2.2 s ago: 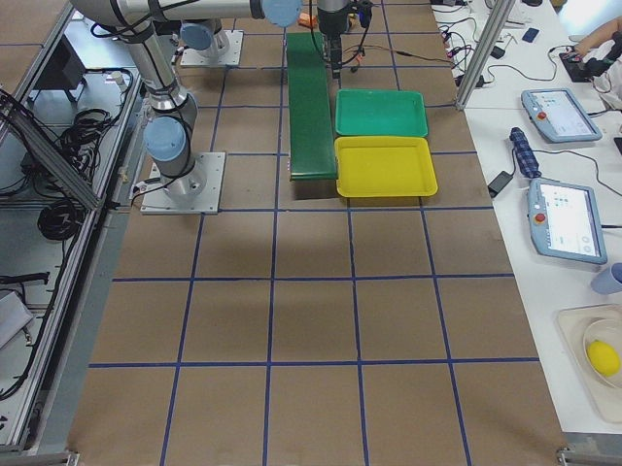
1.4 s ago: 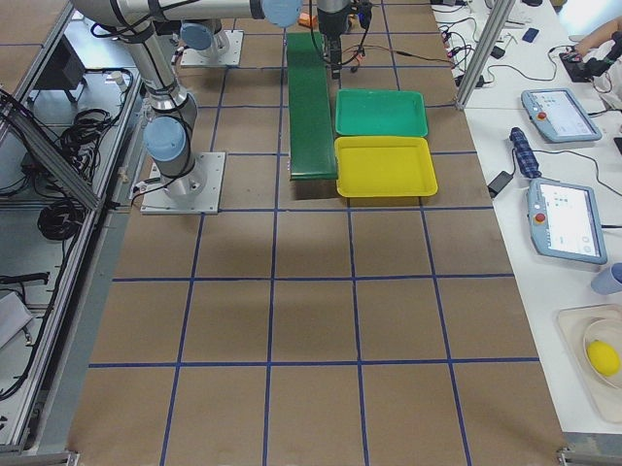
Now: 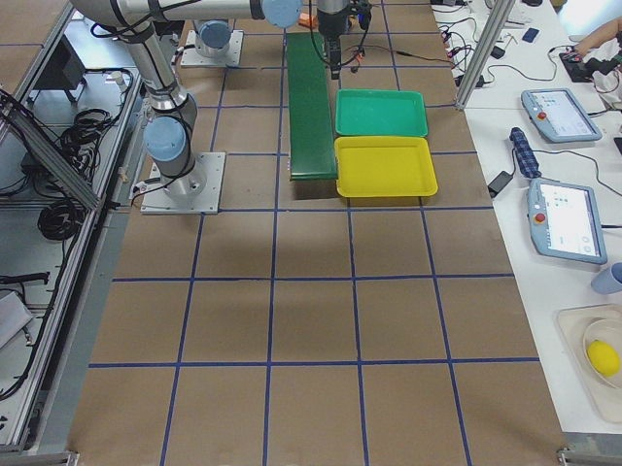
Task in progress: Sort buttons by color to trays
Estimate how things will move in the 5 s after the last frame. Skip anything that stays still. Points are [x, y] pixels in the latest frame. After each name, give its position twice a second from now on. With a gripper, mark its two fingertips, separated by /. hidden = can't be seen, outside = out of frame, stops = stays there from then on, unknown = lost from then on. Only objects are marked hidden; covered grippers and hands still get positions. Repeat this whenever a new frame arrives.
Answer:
robot's left gripper: outside/[341, 6] [343, 12]/[338, 19] [347, 14]/[343, 21] [349, 14]/[345, 20] [349, 12]/[347, 16] [346, 11]/[343, 14] [337, 22]/[330, 25] [325, 39]/[316, 40] [311, 51]/[302, 50] [312, 51]/[295, 49] [325, 24]/[304, 27]

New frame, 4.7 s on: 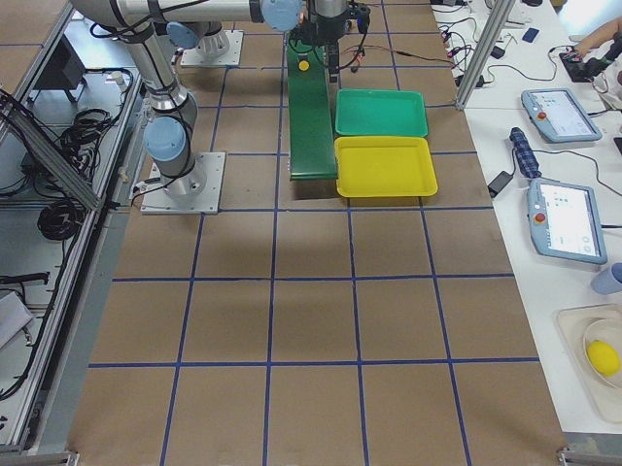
yellow push button: [303, 63] [303, 66] [304, 69] [304, 72] [304, 74] [304, 77] [304, 80] [305, 84] [305, 87] [305, 89] [305, 93]
robot's left gripper: [319, 42]/[298, 41] [327, 13]/[307, 16] outside/[311, 1] outside outside outside [341, 3]/[328, 2] outside [329, 7]/[320, 6] [317, 29]/[306, 29] [306, 54]/[295, 54]
robot's right gripper: [331, 62]/[334, 81] [331, 62]/[334, 80] [328, 64]/[333, 82] [322, 62]/[327, 81] [322, 60]/[326, 80] [321, 59]/[326, 78] [321, 56]/[326, 75] [323, 59]/[330, 78] [325, 75]/[336, 93] [316, 85]/[338, 99] [306, 97]/[331, 109]

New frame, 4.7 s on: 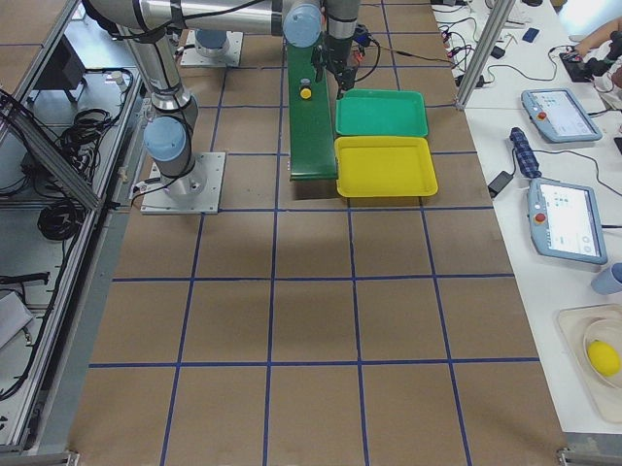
yellow push button: [305, 90] [306, 95] [306, 100] [306, 104] [307, 108] [307, 112] [307, 115] [308, 118] [308, 121] [308, 124] [308, 128]
robot's left gripper: [310, 41]/[299, 41] [305, 57]/[294, 57] [316, 41]/[295, 43] [319, 15]/[302, 21] [311, 2]/[298, 9] [307, 11]/[295, 18] [307, 18]/[295, 26] [305, 19]/[299, 24] [312, 8]/[304, 11] [318, 18]/[308, 19] [313, 39]/[301, 38]
robot's right gripper: [312, 89]/[335, 102] [305, 102]/[330, 112] [298, 113]/[324, 120] [298, 120]/[323, 123] [299, 121]/[324, 124] [298, 124]/[322, 127] [295, 129]/[319, 132] stops

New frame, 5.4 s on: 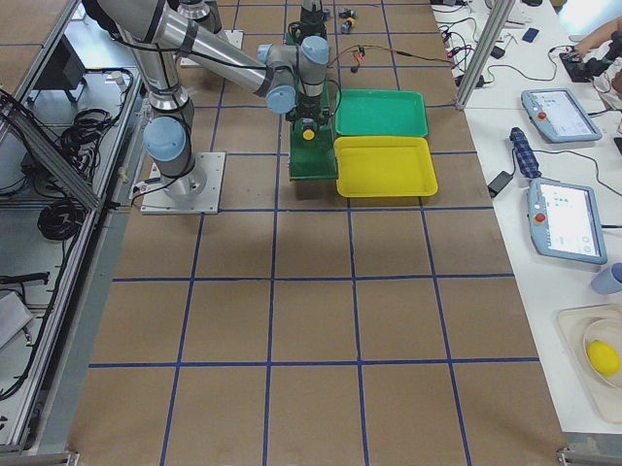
yellow push button: [308, 130] [309, 130] [310, 131] [332, 130] [373, 129] [379, 141] [380, 154] [380, 167] stops
plain orange cylinder: hidden hidden hidden hidden [308, 96] [308, 99] [308, 103] [308, 107] [308, 111] [309, 114] [309, 118]
robot's left gripper: [310, 52]/[299, 52] [313, 51]/[296, 50] [324, 34]/[305, 36] [348, 25]/[328, 24] [356, 25]/[338, 21] [356, 29]/[338, 25] [352, 31]/[338, 28] [344, 27]/[338, 25] [332, 23]/[325, 22] [314, 38]/[307, 36] [302, 57]/[294, 56]
robot's right gripper: [294, 129]/[316, 132] [300, 131]/[312, 133] [303, 130]/[314, 131] [326, 120]/[337, 120] [372, 129]/[383, 130] [383, 153]/[394, 154] [377, 157]/[388, 159] [373, 156]/[390, 159] [365, 144]/[383, 146] [329, 128]/[347, 129] [302, 122]/[326, 123]

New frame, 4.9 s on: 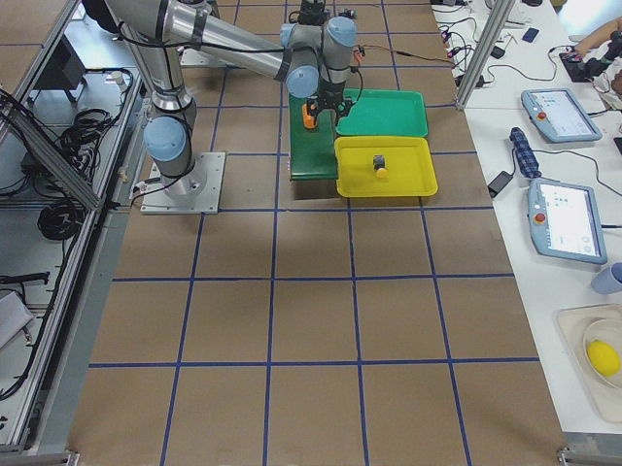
plain orange cylinder: [309, 116] [310, 121] [310, 124] [310, 128] [310, 131] [311, 135] [311, 139] [311, 143] [311, 146] [312, 150] [312, 155]
robot's left gripper: [303, 53]/[296, 53] [308, 55]/[292, 54] [318, 34]/[299, 35] [328, 19]/[309, 18] [327, 14]/[309, 12] [327, 17]/[310, 14] [329, 20]/[313, 18] [334, 22]/[317, 20] [332, 23]/[321, 21] [327, 20]/[320, 19] [319, 22]/[312, 21]
robot's right gripper: [309, 123]/[329, 123] [297, 123]/[323, 126] [303, 128]/[328, 130] [301, 129]/[326, 131] stops

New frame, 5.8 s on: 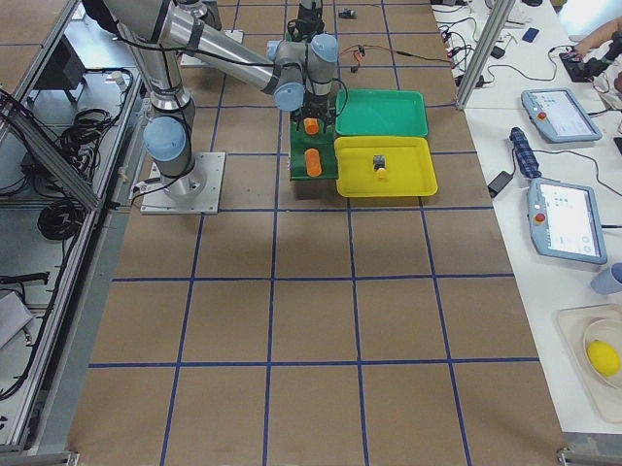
plain orange cylinder: [313, 162] [313, 169] [314, 176] [319, 193] [325, 214] [329, 232] [327, 247] [325, 258] stops
orange cylinder with white print: [310, 122] [310, 125] [311, 128] [311, 132] [311, 135] [311, 139] [312, 142] [312, 146] [312, 149] [313, 153] [313, 155]
robot's left gripper: [304, 51]/[297, 51] [313, 48]/[299, 48] [326, 22]/[309, 26] [337, 6]/[324, 14] [340, 5]/[331, 15] [340, 8]/[332, 18] [340, 14]/[335, 20] [340, 13]/[339, 15] [340, 10]/[339, 11] [332, 13]/[331, 13] [321, 23]/[321, 23]

